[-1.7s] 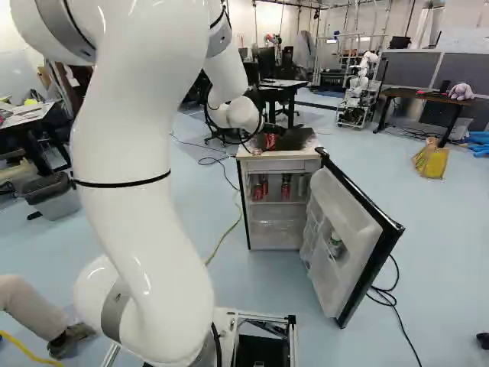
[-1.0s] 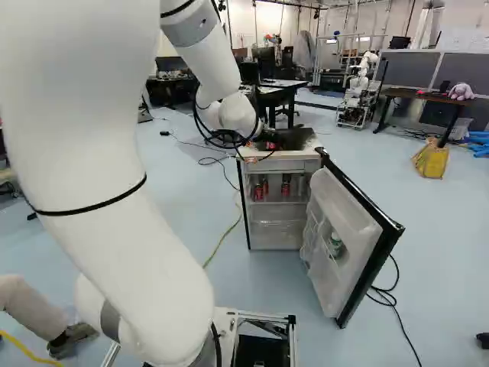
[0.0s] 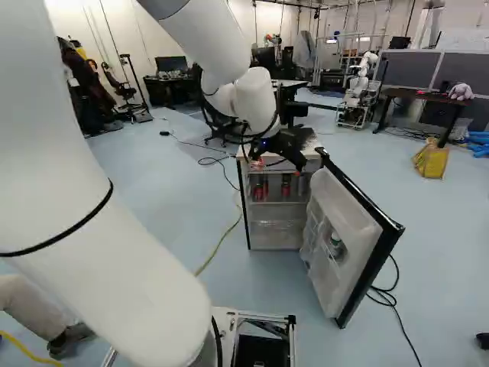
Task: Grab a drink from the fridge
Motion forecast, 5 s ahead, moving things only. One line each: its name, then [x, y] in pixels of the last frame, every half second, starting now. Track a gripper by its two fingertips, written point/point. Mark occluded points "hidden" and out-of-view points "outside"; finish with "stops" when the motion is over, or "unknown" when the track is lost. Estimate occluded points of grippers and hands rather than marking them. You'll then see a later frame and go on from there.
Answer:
gripper: [259, 164]/[296, 177] [271, 163]/[310, 175] [284, 162]/[324, 173] [299, 160]/[340, 173] [314, 160]/[355, 173] [328, 162]/[370, 177] [341, 166]/[384, 184] [352, 173]/[396, 192] [357, 174]/[399, 195] [357, 172]/[396, 194] [360, 174]/[395, 198]

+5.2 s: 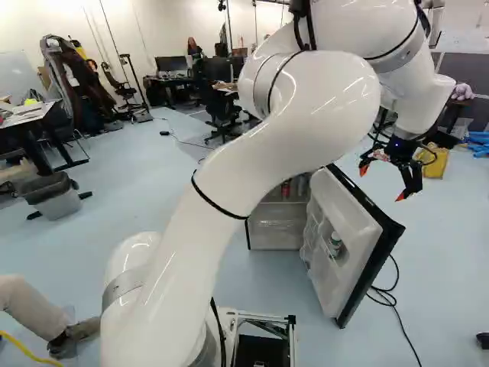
black mini fridge door: [348, 238] [348, 238] [348, 238] [348, 238] [348, 238] [345, 238] [340, 239] [331, 239] [319, 238] [308, 235] [299, 232]
gripper: [361, 177]/[396, 201] [364, 177]/[400, 202] [364, 181]/[399, 206] [364, 184]/[398, 210] [363, 186]/[396, 213] [358, 187]/[391, 215] [350, 188]/[383, 216] [341, 189]/[374, 216] [332, 191]/[364, 216] [322, 191]/[353, 216] [311, 191]/[342, 215]

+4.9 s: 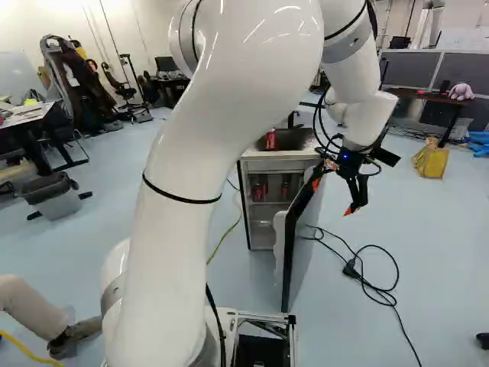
black mini fridge door: [300, 232] [295, 230] [290, 227] [287, 225] [287, 224] [287, 224] [287, 224] [287, 224] [286, 223] [284, 221] [282, 219]
gripper: [313, 191]/[344, 216] [303, 191]/[333, 214] [293, 191]/[322, 213] [288, 191]/[317, 213] [286, 192]/[316, 213] [289, 194]/[319, 214] [292, 196]/[323, 215] [294, 196]/[325, 213] [295, 194]/[327, 208] [294, 191]/[327, 203] [294, 188]/[327, 197]

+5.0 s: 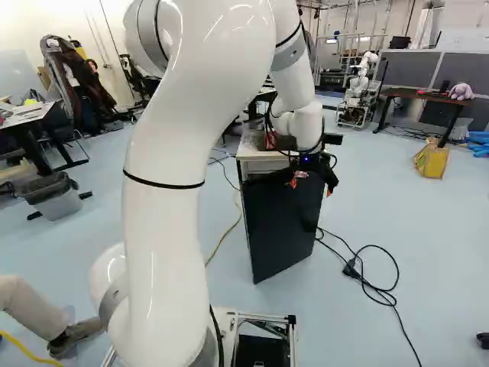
black mini fridge door: [282, 219] [281, 216] [280, 213] [280, 211] [281, 209] [281, 207] stops
gripper: [294, 188]/[327, 196] [293, 184]/[326, 191] [290, 182]/[322, 187] [286, 180]/[319, 185] [283, 178]/[315, 182] [279, 177]/[311, 180] [276, 175]/[307, 178] [273, 174]/[304, 176] [271, 173]/[302, 175] [269, 174]/[301, 176] [266, 177]/[298, 179]

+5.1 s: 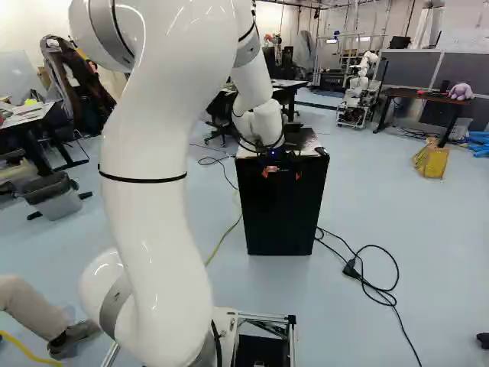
gripper: [266, 177]/[297, 180] [262, 176]/[293, 177] [262, 174]/[293, 175] [262, 171]/[294, 172] [262, 170]/[294, 170] [260, 171]/[292, 172] [256, 168]/[288, 170] [252, 159]/[283, 162] [248, 150]/[278, 155] [249, 144]/[279, 148] [250, 141]/[280, 144]

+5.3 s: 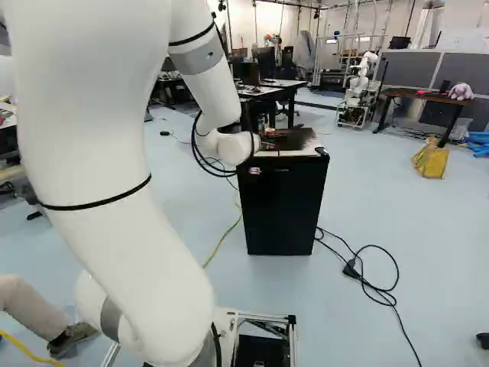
red soda can: [270, 139] [270, 139] [270, 139] [270, 139] [270, 139] [270, 139] [270, 139] [270, 136] [270, 131] stops
gripper: [251, 141]/[280, 144] [252, 142]/[280, 145] [254, 142]/[281, 144] [256, 139]/[283, 142] [258, 137]/[284, 140] [262, 137]/[281, 139] [264, 138]/[277, 139] [264, 135]/[277, 136] [264, 130]/[277, 132] stops

